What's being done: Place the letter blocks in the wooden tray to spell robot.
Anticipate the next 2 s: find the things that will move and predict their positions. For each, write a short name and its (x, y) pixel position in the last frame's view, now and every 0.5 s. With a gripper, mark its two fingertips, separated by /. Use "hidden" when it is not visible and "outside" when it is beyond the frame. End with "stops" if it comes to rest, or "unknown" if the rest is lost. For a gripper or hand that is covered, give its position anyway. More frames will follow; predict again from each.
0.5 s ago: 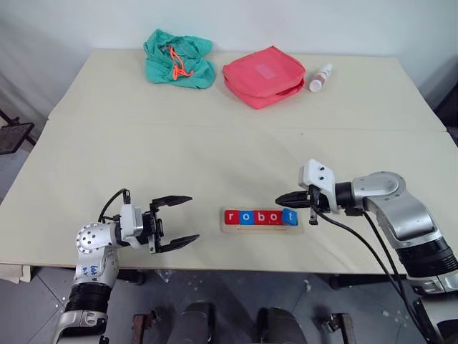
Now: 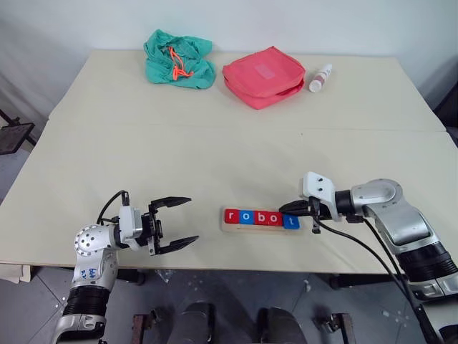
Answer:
right gripper: (279, 209)/(279, 211) (284, 204)/(284, 206) (291, 229)/(291, 231) (289, 226)/(289, 228) (301, 214)/(301, 217)

